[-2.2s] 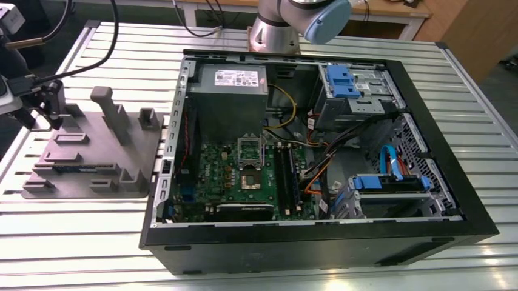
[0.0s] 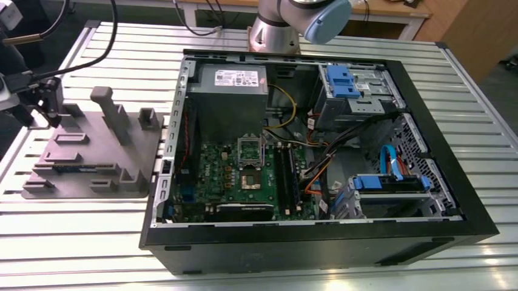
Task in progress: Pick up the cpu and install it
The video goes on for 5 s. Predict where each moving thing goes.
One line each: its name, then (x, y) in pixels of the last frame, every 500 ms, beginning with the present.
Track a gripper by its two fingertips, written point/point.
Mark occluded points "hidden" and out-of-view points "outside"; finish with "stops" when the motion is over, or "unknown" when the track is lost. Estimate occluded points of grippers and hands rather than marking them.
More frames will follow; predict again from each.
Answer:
silver square CPU: (41, 128) (40, 127) (39, 126) (39, 125) (38, 124) (38, 124) (37, 123) (36, 122) stops

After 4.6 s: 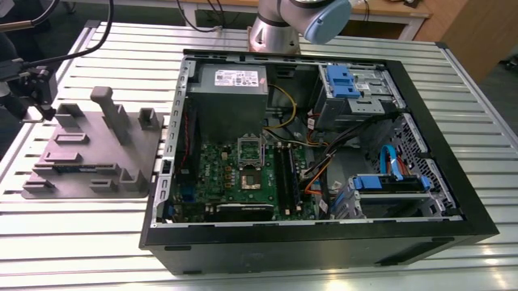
silver square CPU: (34, 120) (33, 120) (32, 119) (30, 118) (29, 117) (28, 116) (27, 115) (26, 113) (25, 112) stops
gripper: (55, 115)/(31, 114) (54, 114)/(31, 114) (53, 113)/(30, 112) (52, 112)/(29, 112) (52, 111)/(28, 111) (51, 110)/(27, 110) (50, 109)/(26, 109) (49, 108)/(25, 107) (48, 106)/(24, 106) stops

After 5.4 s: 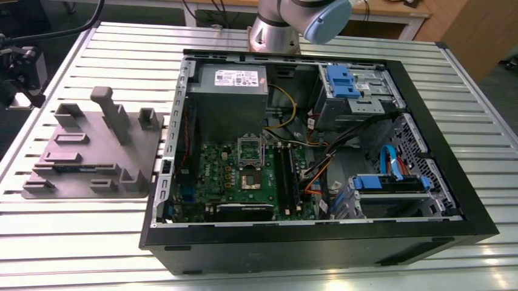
silver square CPU: (22, 107) (21, 107) (20, 106) (21, 106) (21, 106) (20, 105) (19, 104) (16, 101) (14, 99) (12, 97) (11, 95)
gripper: (45, 102)/(20, 102) (43, 101)/(19, 100) (43, 100)/(18, 99) (44, 100)/(19, 99) (44, 100)/(19, 99) (44, 100)/(19, 99) (42, 98)/(18, 97) (41, 96)/(16, 95) (39, 93)/(14, 93) (37, 91)/(12, 91) (36, 89)/(10, 89)

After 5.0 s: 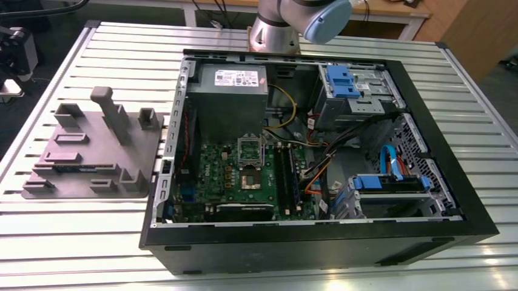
silver square CPU: (11, 95) (11, 95) (12, 95) (14, 95) (14, 95) (12, 92) (9, 89) (7, 86) (5, 82) (3, 79) (1, 76)
gripper: (36, 89)/(10, 89) (35, 89)/(10, 88) (37, 89)/(11, 88) (38, 89)/(13, 88) (38, 89)/(13, 88) (37, 87)/(11, 86) (35, 84)/(8, 83) (33, 82)/(6, 81) (30, 78)/(3, 78) (27, 75)/outside (25, 71)/outside

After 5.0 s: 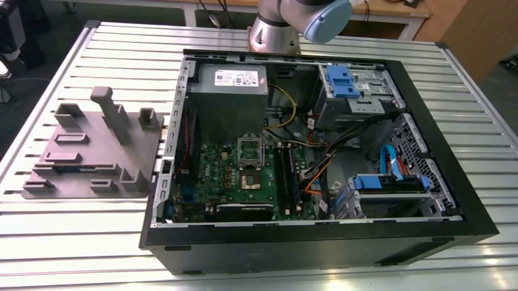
gripper: (25, 71)/outside (22, 68)/outside (22, 68)/outside (23, 68)/outside (30, 68)/(2, 67) (31, 68)/(3, 67) (32, 68)/(4, 67) stops

